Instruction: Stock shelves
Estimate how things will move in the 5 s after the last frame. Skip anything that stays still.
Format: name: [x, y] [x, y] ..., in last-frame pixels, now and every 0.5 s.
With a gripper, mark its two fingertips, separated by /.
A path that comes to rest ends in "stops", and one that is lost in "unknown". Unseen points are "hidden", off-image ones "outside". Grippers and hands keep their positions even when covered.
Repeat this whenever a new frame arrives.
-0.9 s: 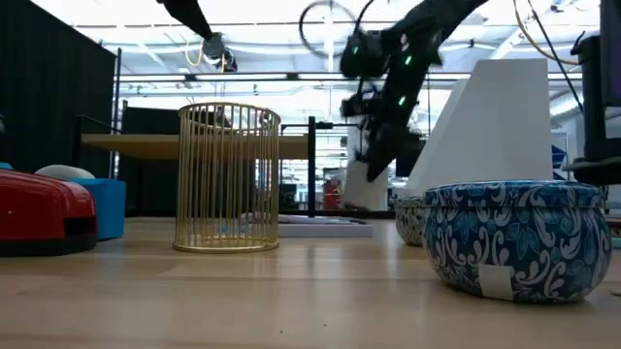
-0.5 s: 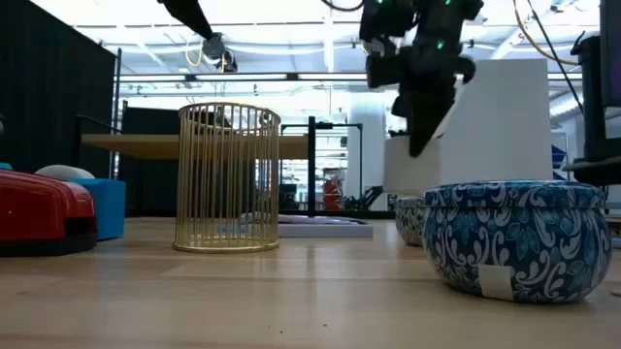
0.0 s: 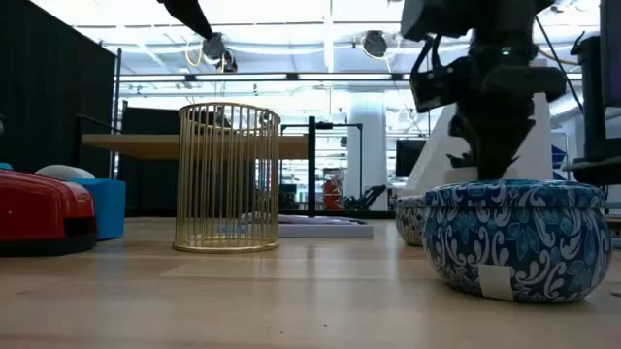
left gripper: [211, 39]/[201, 33] [213, 38]/[202, 32] [213, 37]/[194, 27] [214, 37]/[187, 22] [215, 35]/[180, 19] [218, 26]/[180, 23] [233, 22]/[191, 35] [229, 37]/[182, 64] [194, 61]/[144, 93] [181, 74]/[132, 106] [169, 87]/[120, 119]
right gripper: [488, 193]/[472, 192] [487, 195]/[469, 192] [479, 148]/[484, 153] [471, 101]/[500, 114] [464, 64]/[511, 89] [468, 80]/[511, 123] [478, 104]/[516, 149] [474, 104]/[516, 144] stops

